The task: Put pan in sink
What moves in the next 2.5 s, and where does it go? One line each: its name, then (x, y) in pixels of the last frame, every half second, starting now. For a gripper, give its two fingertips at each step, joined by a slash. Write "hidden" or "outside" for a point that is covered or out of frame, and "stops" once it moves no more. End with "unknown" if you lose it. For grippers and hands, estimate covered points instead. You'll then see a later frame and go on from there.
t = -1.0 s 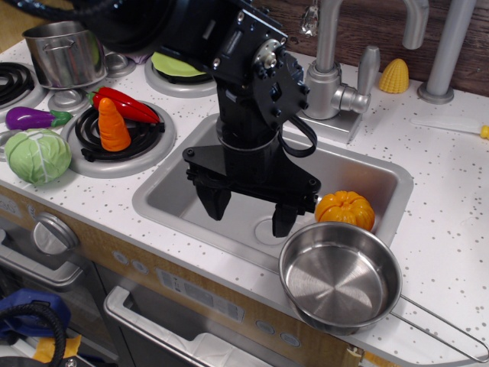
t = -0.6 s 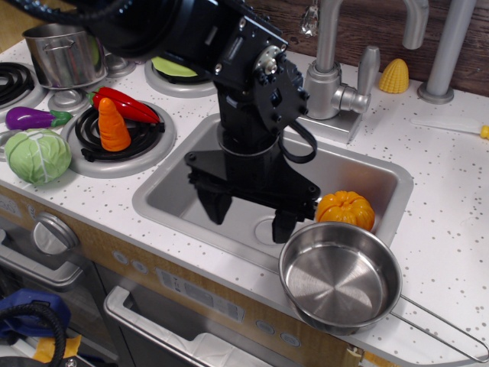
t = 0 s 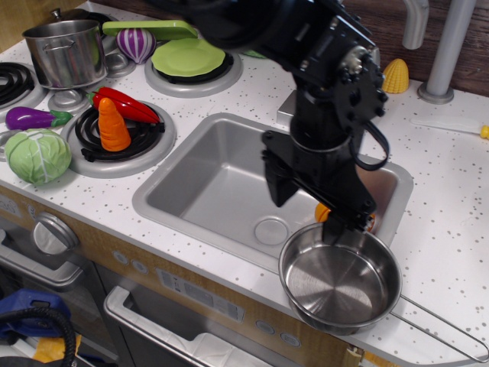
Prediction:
steel pan with wire handle: (345, 281) (345, 281) (344, 281) (331, 266) (300, 225) (246, 168)
black robot gripper: (279, 206)/(330, 244) (282, 221)/(326, 258) (267, 233)/(304, 268) (276, 241)/(288, 250) (249, 198)/(258, 206) (208, 143)/(216, 151)

